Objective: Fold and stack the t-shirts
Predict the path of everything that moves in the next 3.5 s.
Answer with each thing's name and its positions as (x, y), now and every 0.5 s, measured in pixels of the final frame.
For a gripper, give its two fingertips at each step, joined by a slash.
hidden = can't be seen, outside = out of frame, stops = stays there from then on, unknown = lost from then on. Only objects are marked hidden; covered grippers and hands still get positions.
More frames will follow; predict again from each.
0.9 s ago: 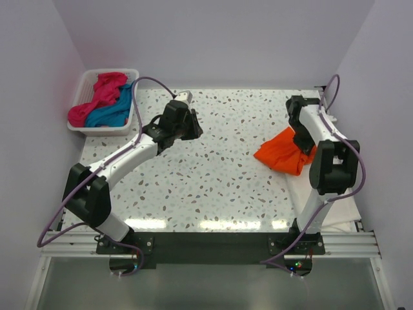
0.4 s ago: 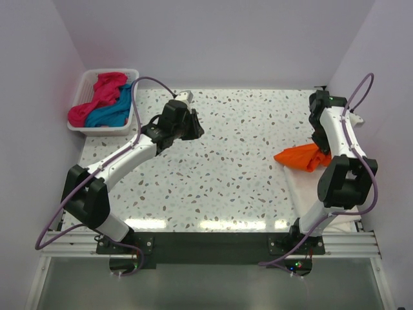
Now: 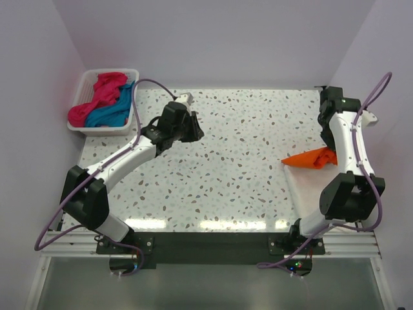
orange t-shirt: (314, 158) (316, 160) (316, 157) (317, 156) (318, 154) (314, 167) (317, 179) (318, 185)
robot's left gripper: (198, 134)/(203, 134) (198, 137)/(202, 136) (198, 137)/(202, 136) (198, 136)/(202, 136) (198, 136)/(202, 136) (200, 137)/(205, 137) (205, 147)/(210, 147) (196, 150)/(202, 150)
robot's right gripper: (336, 150)/(336, 150) (340, 151)/(340, 151) (338, 147)/(339, 147) (338, 144)/(338, 144) (339, 140)/(339, 140) (335, 159)/(338, 163) (325, 167)/(342, 188) (265, 155)/(287, 164)

